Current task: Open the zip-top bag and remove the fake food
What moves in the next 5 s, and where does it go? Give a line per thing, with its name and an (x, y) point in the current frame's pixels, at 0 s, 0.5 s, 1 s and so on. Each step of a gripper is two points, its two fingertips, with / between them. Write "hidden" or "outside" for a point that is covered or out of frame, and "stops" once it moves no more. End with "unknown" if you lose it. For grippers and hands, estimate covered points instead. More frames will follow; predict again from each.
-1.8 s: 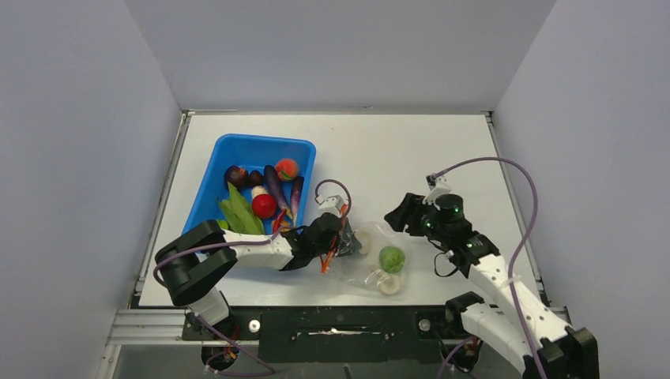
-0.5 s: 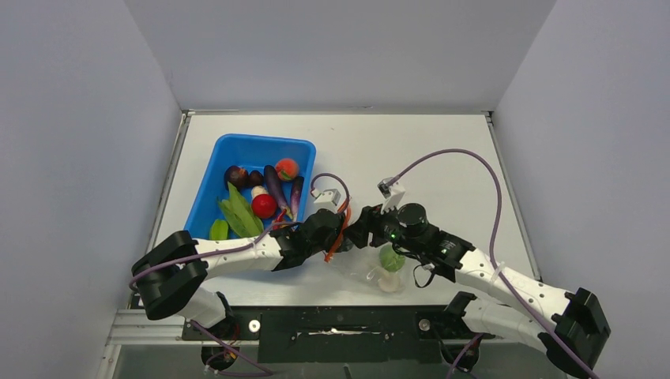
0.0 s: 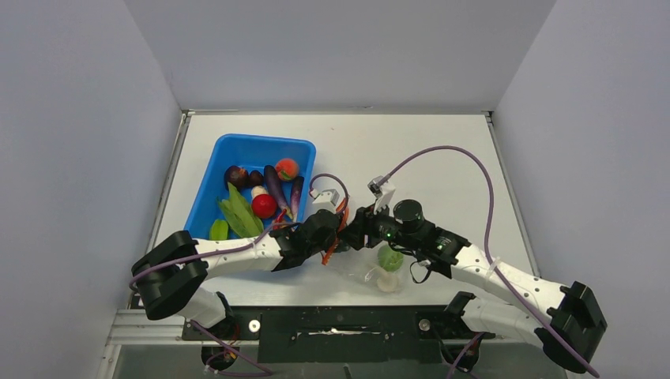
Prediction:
clear zip-top bag with orange zipper: (371, 255) (371, 254) (372, 253) (376, 253) (380, 253) (381, 253) stops
cream toy mushroom with brown cap: hidden hidden hidden hidden (349, 248) (332, 231) (298, 202) hidden (286, 242) stops
round green toy cabbage: (390, 258) (390, 257) (390, 255) (396, 254) (405, 255) (410, 256) stops
cream toy mushroom: (384, 280) (384, 278) (386, 277) (395, 277) (404, 277) (407, 277) stops
robot's left gripper: (348, 239)/(355, 238) (348, 238)/(355, 238) (345, 238)/(351, 238) (343, 238)/(349, 238) (333, 249)/(340, 251) (342, 254)/(349, 256) (289, 208)/(296, 207) (260, 234)/(267, 231) (259, 226)/(279, 220) (308, 220)/(317, 219) (343, 230)/(352, 230)
robot's right gripper: (338, 234)/(349, 227) (338, 228)/(345, 224) (342, 232)/(345, 230) (349, 244)/(352, 242) (357, 243)/(360, 241) (359, 243)/(362, 241) (364, 243)/(367, 241) (364, 244)/(368, 242) (364, 245)/(367, 243) (365, 243)/(369, 241) (366, 236)/(369, 234)

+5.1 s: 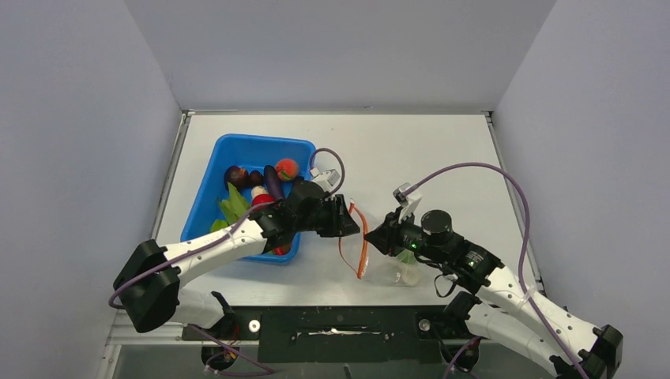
round green toy cabbage: (409, 252) (403, 252) (403, 251) (404, 250) (401, 254) (397, 253) (394, 252) (393, 249) (391, 247) (387, 246) (384, 246)
cream toy mushroom: (407, 274) (404, 273) (404, 273) (405, 273) (405, 277) (399, 276) (395, 275) (395, 273) (396, 271) (393, 270) (390, 269)
robot's left gripper: (351, 229)/(359, 229) (357, 238)/(365, 237) (351, 243)/(359, 240) (360, 240)/(368, 238) (360, 246)/(369, 243) (369, 254)/(379, 249) (375, 253)/(386, 249) (383, 252)/(395, 249) (379, 253)/(394, 251) (376, 254)/(392, 252) (373, 250)/(385, 248)
robot's right gripper: (365, 235)/(368, 233) (357, 233)/(360, 230) (396, 219)/(412, 219) (414, 228)/(428, 236) (415, 244)/(421, 256) (415, 243)/(417, 253) (406, 242)/(408, 251) (403, 237)/(406, 245) (399, 233)/(402, 241) (392, 232)/(396, 240) (392, 228)/(396, 238)

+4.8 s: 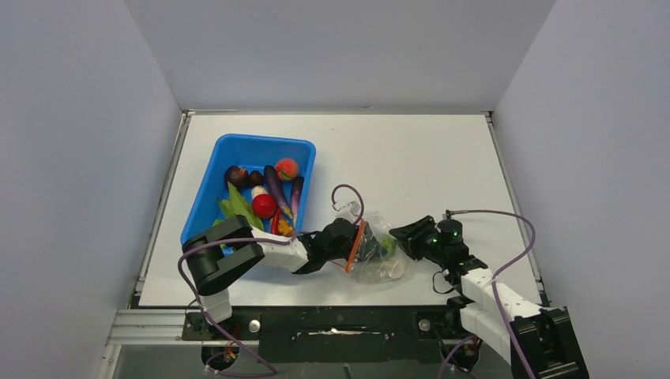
round green toy cabbage: (384, 246) (382, 246) (380, 245) (377, 245) (375, 246) (371, 243) (366, 239) (363, 237) (362, 237) (361, 236) (356, 235)
robot's left gripper: (374, 254)/(386, 251) (369, 249)/(384, 247) (362, 247)/(382, 245) (367, 246)/(382, 245) (364, 245)/(380, 244) (361, 241)/(377, 241) (354, 238)/(370, 238) (352, 233)/(368, 233) stops
robot's right gripper: (390, 231)/(394, 239) (391, 232)/(395, 240) (386, 234)/(391, 242) (383, 235)/(388, 242) (393, 225)/(408, 234) (398, 233)/(402, 236) (404, 231)/(407, 233) (358, 225)/(370, 223) (350, 227)/(356, 227) (362, 226)/(369, 225) (363, 230)/(367, 229)

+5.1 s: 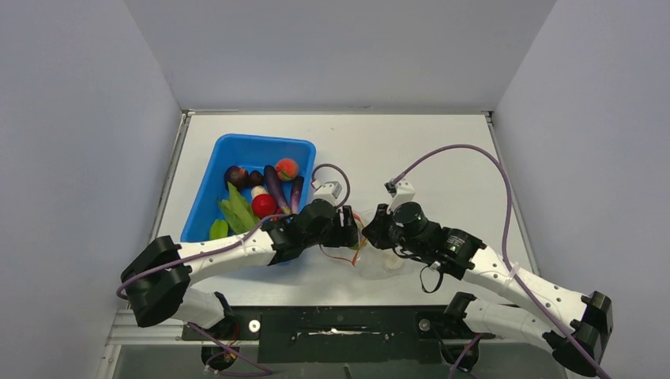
clear zip-top bag with orange zipper: (373, 245) (380, 242) (386, 240) (387, 240) (387, 239) (387, 238) (387, 237) (387, 237) (385, 237) (384, 243) (383, 246)
round green toy cabbage: (355, 235) (313, 208) (275, 191) (260, 207) (259, 215) hidden hidden hidden hidden hidden (271, 228)
cream toy mushroom: (392, 260) (405, 260) (416, 261) (416, 260) (417, 260) (416, 259) (415, 258) (413, 257) stops
robot's left gripper: (344, 233)/(361, 234) (325, 219)/(344, 222) (250, 191)/(268, 184) (242, 209)/(258, 199) (236, 209)/(256, 195) (275, 197)/(291, 191) (329, 221)/(342, 221) (341, 222)/(349, 221) (355, 223)/(362, 223) (366, 237)/(372, 235) (364, 237)/(372, 235)
robot's right gripper: (363, 231)/(366, 231) (370, 233)/(372, 232) (374, 231)/(377, 231) (375, 231)/(377, 231) (376, 230)/(378, 230) (374, 227)/(376, 227) (373, 226)/(375, 226) (373, 225)/(375, 225) (368, 225)/(370, 225) (355, 230)/(361, 227) (415, 221)/(434, 230)

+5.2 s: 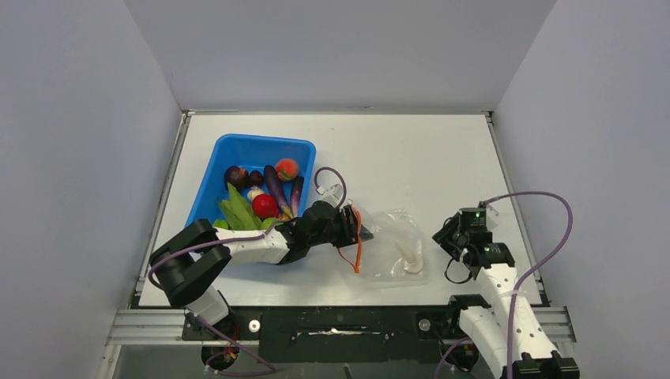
cream toy mushroom: (410, 260) (408, 262) (398, 260) (393, 261) (389, 264) (385, 266) (381, 269) (381, 265) stops
robot's left gripper: (364, 237)/(372, 235) (366, 246)/(376, 243) (374, 251)/(386, 247) (385, 253)/(396, 249) (389, 253)/(391, 252) (382, 255)/(384, 254) (380, 257)/(383, 256) (373, 253)/(377, 253) (368, 255)/(376, 254) (365, 253)/(376, 252) (370, 256)/(383, 254)
robot's right gripper: (434, 236)/(444, 245) (416, 251)/(420, 257) (404, 247)/(406, 250) (395, 246)/(397, 249) (393, 245)/(396, 247) (397, 233)/(409, 245) (385, 247)/(388, 249) (400, 237)/(401, 238) (387, 238)/(398, 246) (388, 241)/(390, 242) (394, 241)/(395, 242)

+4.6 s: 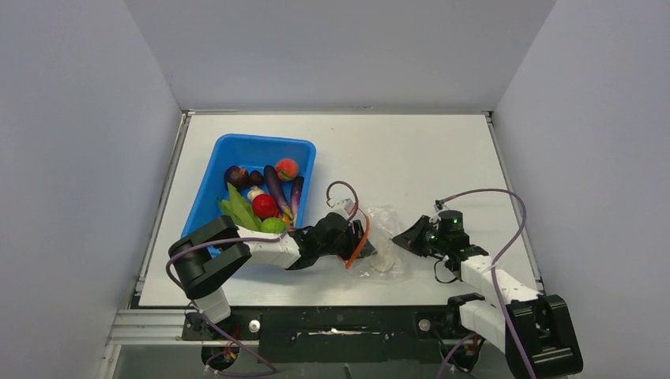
cream toy mushroom: (382, 261) (381, 263) (377, 260) (377, 259) (369, 255) hidden hidden hidden (352, 243) stops
robot's left gripper: (365, 253)/(376, 252) (375, 255)/(385, 254) (369, 251)/(372, 251) (367, 250)/(380, 251) (365, 247)/(369, 247) (354, 244)/(367, 247) (360, 245)/(366, 247) (351, 239)/(356, 239) (350, 236)/(355, 236) stops
robot's right gripper: (394, 239)/(395, 240) (392, 242)/(394, 243) (393, 244)/(395, 245) (393, 247)/(394, 248) (397, 247)/(398, 248) (398, 248)/(399, 249) (398, 249)/(399, 250) (399, 244)/(401, 245) (398, 225)/(410, 229) (354, 257)/(367, 246) (342, 251)/(358, 239)

